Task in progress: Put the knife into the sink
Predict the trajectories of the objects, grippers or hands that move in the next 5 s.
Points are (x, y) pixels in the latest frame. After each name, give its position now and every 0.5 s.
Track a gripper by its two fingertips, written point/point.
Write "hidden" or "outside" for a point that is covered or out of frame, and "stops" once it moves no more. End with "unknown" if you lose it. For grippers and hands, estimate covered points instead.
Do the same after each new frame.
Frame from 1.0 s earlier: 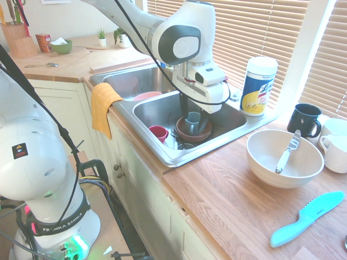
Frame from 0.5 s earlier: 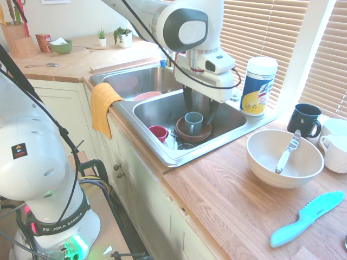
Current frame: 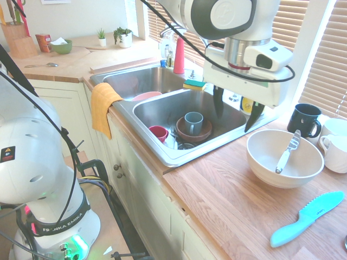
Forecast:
white-handled metal knife: (288, 151) (288, 151) (288, 151) (288, 151) (288, 151) (288, 150) (285, 134) (282, 118) (246, 95) (208, 95) (201, 117)
gripper: (246, 130)/(220, 117) (281, 153)/(251, 136) (300, 168)/(269, 149) (300, 169)/(270, 150) (299, 169)/(269, 151) (292, 166)/(273, 154) (287, 165)/(277, 159) (284, 137)/(282, 135) (230, 91)/(228, 90) (198, 98)/(197, 97) (192, 118)/(191, 117)

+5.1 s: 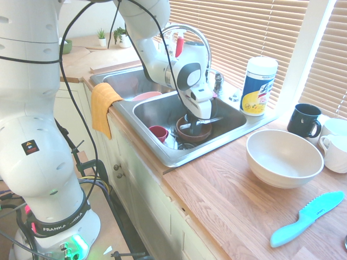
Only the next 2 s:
white-handled metal knife: (201, 123) (198, 137) (197, 142) (197, 142) hidden
gripper: (193, 124)/(192, 123) (192, 139)/(191, 138) (192, 144)/(191, 143) (192, 144)/(191, 143) (194, 143)/(191, 139)

